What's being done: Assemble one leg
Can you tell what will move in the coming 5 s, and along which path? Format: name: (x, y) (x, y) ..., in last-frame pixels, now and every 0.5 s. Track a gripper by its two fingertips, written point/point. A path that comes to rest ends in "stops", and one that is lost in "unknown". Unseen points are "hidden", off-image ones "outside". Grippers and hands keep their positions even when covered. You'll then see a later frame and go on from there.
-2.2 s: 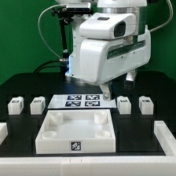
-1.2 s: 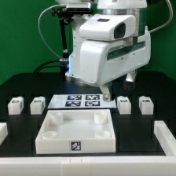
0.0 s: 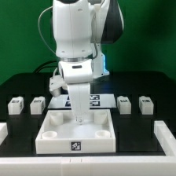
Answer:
white square tabletop: (77, 131) (78, 131) (80, 130) (99, 134) (113, 137) (120, 139) (124, 141) stops
gripper: (79, 121)/(77, 110) (78, 119)/(78, 114) (78, 117)/(77, 116) (88, 117)/(88, 116) (113, 125)/(113, 124) (119, 128)/(119, 127) (120, 133)/(117, 123) (120, 135)/(117, 122) (128, 117)/(129, 106) (137, 106)/(151, 99) (138, 102)/(163, 99)

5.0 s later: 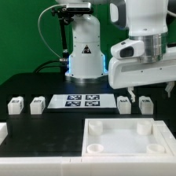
white table leg with tags: (146, 105) (146, 105) (146, 105) (147, 105) (148, 105) (149, 105) (146, 94) (142, 81) (141, 86) (145, 93) (154, 105)
gripper: (138, 102)/(163, 99) (138, 102)/(163, 99) (140, 102)/(164, 100) (139, 103)/(163, 102) (140, 105)/(159, 103) (145, 104)/(154, 104) (141, 97)/(151, 96) (137, 78)/(148, 76) (133, 84)/(146, 81) (132, 87)/(146, 85) (143, 100)/(159, 98)

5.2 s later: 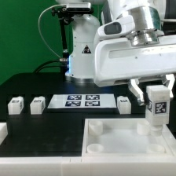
white table leg with tags: (157, 109) (161, 117) (160, 122) (158, 126) (157, 130) (157, 131) (157, 131) (157, 131) (157, 131) (156, 130) (158, 131)
gripper: (147, 103)/(163, 101) (154, 108)/(169, 106) (150, 115)/(165, 113) (148, 120)/(164, 118) (146, 122)/(165, 119) (139, 123)/(172, 118) (139, 123)/(172, 118) (141, 123)/outside (142, 127)/outside (149, 126)/(166, 125) (157, 126)/(167, 131)

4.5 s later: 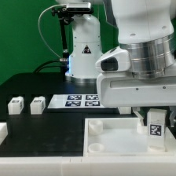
white table leg with tags: (156, 130) (158, 131) (158, 132) (159, 132) (159, 132) (160, 132) (159, 133) (158, 133) (158, 133) (157, 133) (156, 133)
gripper: (149, 126)/(166, 125) (157, 126)/(167, 131) (158, 125)/(170, 132) (146, 125)/outside (143, 127)/outside (151, 125)/(169, 125) (154, 125)/(164, 129) (155, 123)/(168, 131) (147, 124)/outside (136, 131)/(170, 125) (147, 128)/(163, 128)

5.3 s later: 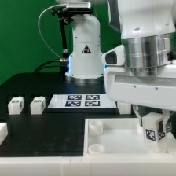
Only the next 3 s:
white table leg with tags: (155, 133) (157, 134) stops
gripper: (149, 127)/(162, 130) (157, 126)/(160, 131) (150, 124)/(169, 133) (142, 127)/outside (146, 128)/(173, 127) (152, 125)/(167, 128) (162, 126)/(162, 133)

